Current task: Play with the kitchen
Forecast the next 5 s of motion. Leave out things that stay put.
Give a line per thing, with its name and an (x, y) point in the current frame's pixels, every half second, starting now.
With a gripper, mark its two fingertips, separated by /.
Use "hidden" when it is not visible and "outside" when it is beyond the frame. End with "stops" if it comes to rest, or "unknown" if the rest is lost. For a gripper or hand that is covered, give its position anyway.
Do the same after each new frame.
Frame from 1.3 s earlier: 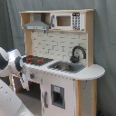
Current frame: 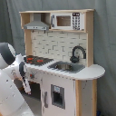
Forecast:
gripper: (28, 88)/(29, 93) (28, 91)/(28, 91) (28, 93)/(28, 93) (28, 95)/(28, 95) (27, 97)/(27, 97) (23, 97)/(23, 97) (19, 97)/(19, 97) (18, 96)/(18, 96) (14, 97)/(14, 97) (13, 94)/(13, 98) (14, 92)/(13, 99)

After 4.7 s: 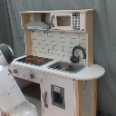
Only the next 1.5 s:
gripper: (14, 93)/(13, 100) (15, 91)/(14, 98) (16, 89)/(15, 96) (17, 88)/(17, 94)

